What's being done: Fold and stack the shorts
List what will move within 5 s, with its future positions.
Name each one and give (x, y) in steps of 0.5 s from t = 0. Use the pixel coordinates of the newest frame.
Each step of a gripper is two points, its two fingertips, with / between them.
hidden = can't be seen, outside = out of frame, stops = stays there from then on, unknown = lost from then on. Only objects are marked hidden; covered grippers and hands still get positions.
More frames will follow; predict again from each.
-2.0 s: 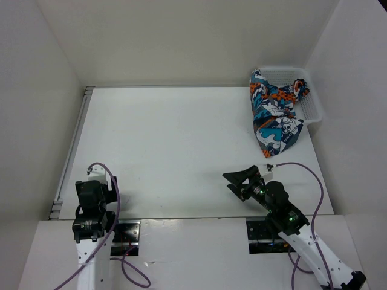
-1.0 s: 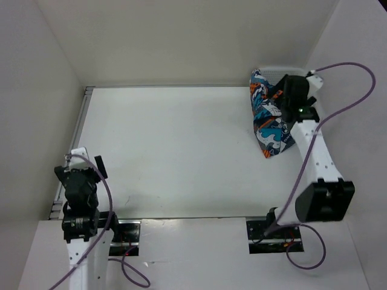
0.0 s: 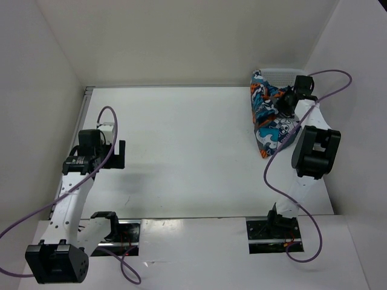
colorful patterned shorts: (276, 115) (245, 101) (188, 119) (172, 145) (172, 145) (172, 145) (172, 145) (173, 144) (174, 142) (179, 137) (183, 131)
robot's left gripper: (102, 159)/(124, 161) (100, 135)/(122, 137) (98, 128)/(121, 130) (111, 157)/(131, 161) (117, 161)/(136, 166) stops
robot's right gripper: (275, 106)/(275, 106) (258, 38)/(258, 38) (181, 104)/(201, 103) (180, 159)/(199, 155) (164, 160)/(182, 153) (176, 156)/(176, 156) (167, 150)/(176, 148) (158, 163)/(168, 164) (165, 154)/(175, 156) (169, 140)/(178, 143) (181, 136)/(182, 137)

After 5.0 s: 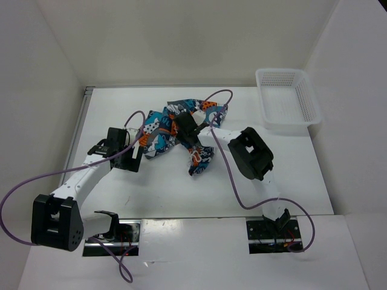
colorful patterned shorts: (183, 131) (187, 131) (200, 141) (201, 141) (207, 132) (192, 100) (188, 130) (187, 130) (187, 130) (181, 110) (168, 79)
robot's left gripper: (118, 163)/(137, 168) (118, 164)/(137, 168) (151, 162)/(166, 174) (164, 167)/(173, 177) (151, 135)/(151, 135) (117, 125)/(136, 130) (114, 155)/(134, 160) (124, 127)/(141, 129) (137, 133)/(144, 134) (125, 89)/(125, 89) (96, 83)/(96, 83)
robot's right gripper: (181, 137)/(182, 137) (190, 145)/(190, 145) (199, 153)/(199, 153) (210, 150)/(210, 150) (235, 113)/(235, 113) (224, 96)/(224, 96) (221, 160)/(221, 160) (220, 160)/(220, 160) (220, 159)/(220, 159) (228, 81)/(228, 81) (234, 85)/(234, 85)

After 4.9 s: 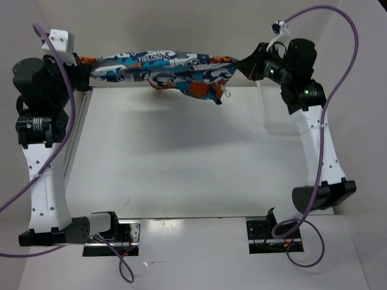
colorful patterned shorts: (170, 72) (158, 113) (142, 122) (152, 135) (172, 129) (173, 136) (172, 142) (165, 148) (165, 148) (168, 148) (171, 147)
robot's left gripper: (91, 65)/(91, 65) (92, 106)/(92, 106) (21, 41)/(21, 41) (107, 60)/(107, 60) (125, 60)/(125, 60) (126, 88)/(126, 88) (129, 156)/(129, 156) (113, 163)/(130, 167) (117, 150)/(133, 154) (110, 153)/(125, 156) (110, 128)/(127, 131)
robot's right gripper: (236, 65)/(236, 65) (227, 124)/(227, 124) (228, 96)/(228, 96) (220, 96)/(220, 96) (228, 96)/(228, 96) (229, 110)/(229, 110) (231, 130)/(232, 131) (237, 132)/(240, 133) (205, 137)/(205, 137) (209, 139)/(219, 142) (219, 136)/(235, 144)

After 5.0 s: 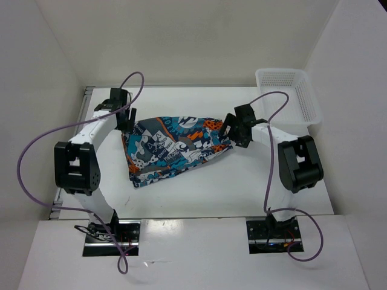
colorful patterned shorts: (171, 147) (170, 146) (174, 146) (182, 144) (184, 144) (191, 142) (201, 138) (193, 148) (190, 146) stops
robot's left gripper: (110, 128)/(127, 130) (117, 128)/(124, 129) (117, 123)/(119, 123) (128, 148)/(141, 150) (142, 165)/(144, 165) (133, 155)/(150, 160) (147, 142)/(160, 146) (149, 139)/(161, 143) (134, 130)/(149, 134) (167, 138)/(181, 148) (160, 152)/(172, 161)
robot's right gripper: (219, 136)/(235, 144) (222, 142)/(223, 143) (228, 142)/(228, 142) (235, 136)/(236, 136) (237, 141)/(237, 141) (242, 132)/(243, 133) (235, 107)/(236, 107) (177, 140)/(181, 137) (161, 137)/(176, 130) (213, 152)/(217, 152) (204, 169)/(204, 169)

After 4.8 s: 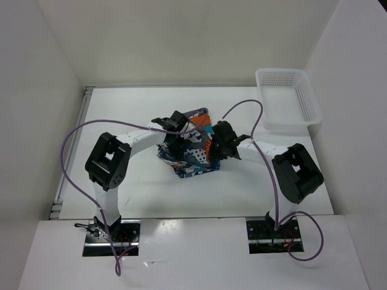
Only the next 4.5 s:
robot's left gripper: (165, 150)/(177, 159) (158, 146)/(171, 156) (161, 143)/(176, 154) (162, 154)/(174, 163) (168, 159)/(168, 159) (168, 166)/(169, 166) (158, 153)/(172, 165) (151, 139)/(168, 150) (83, 134)/(107, 133) (85, 139)/(108, 137)
robot's right gripper: (209, 157)/(209, 157) (202, 138)/(209, 140) (214, 115)/(225, 120) (204, 120)/(212, 124) (206, 123)/(206, 123) (207, 119)/(207, 119) (204, 109)/(215, 116) (211, 131)/(222, 134) (237, 138)/(256, 145) (249, 138)/(268, 144)

